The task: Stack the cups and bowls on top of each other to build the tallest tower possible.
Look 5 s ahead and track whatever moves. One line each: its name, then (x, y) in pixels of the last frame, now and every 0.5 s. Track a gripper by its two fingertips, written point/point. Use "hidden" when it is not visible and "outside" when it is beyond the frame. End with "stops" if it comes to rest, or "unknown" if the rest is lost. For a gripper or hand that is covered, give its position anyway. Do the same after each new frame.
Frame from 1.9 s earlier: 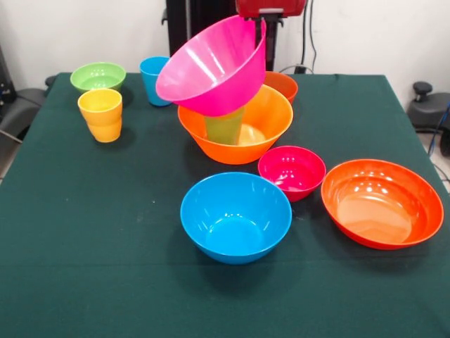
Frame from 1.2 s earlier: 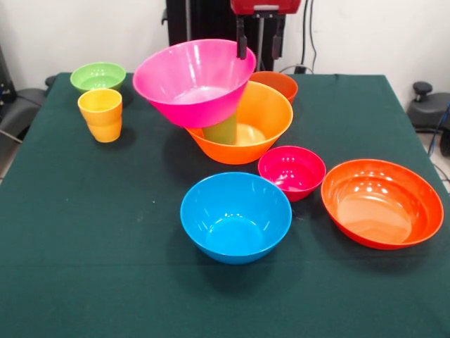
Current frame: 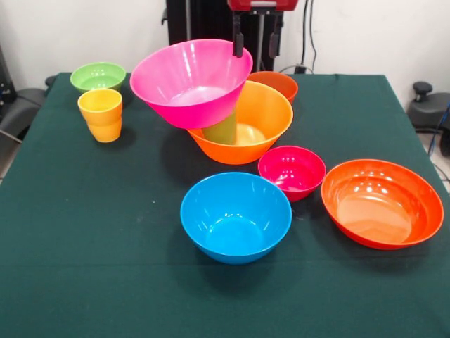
gripper: (273, 56)/(247, 56) (270, 49)/(243, 49) (259, 47)/(240, 46) (249, 55)/(249, 55) (263, 57)/(235, 56) (265, 59)/(236, 58) (278, 86)/(250, 85) (270, 103)/(244, 102) (262, 103)/(235, 102) (262, 83)/(234, 82) (269, 78)/(241, 78)

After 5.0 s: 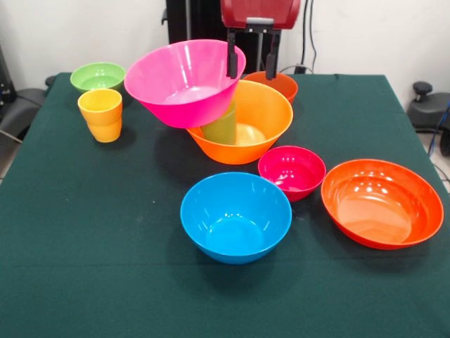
large pink bowl: (186, 82) (186, 82) (186, 82) (187, 84) (192, 87) (193, 92) (200, 91) (216, 89) (221, 87) (217, 91) (216, 92)
gripper: (269, 78)/(241, 78) (253, 79)/(225, 79) (259, 70)/(234, 70) (274, 71)/(249, 72) (259, 71)/(259, 71) (259, 71)/(259, 71) (262, 71)/(262, 71) (280, 73)/(280, 73) (285, 72)/(285, 72) (291, 72)/(267, 73) (288, 71)/(264, 72)

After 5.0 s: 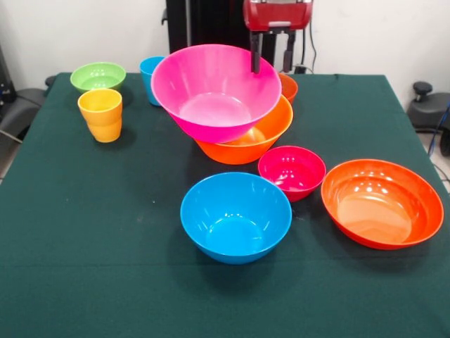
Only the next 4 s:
gripper: (288, 71)/(264, 72) (282, 57)/(256, 58) outside outside (183, 52)/(152, 54) (159, 71)/(130, 74) (129, 34)/(100, 40) (139, 31)/(109, 38) (179, 78)/(149, 85)

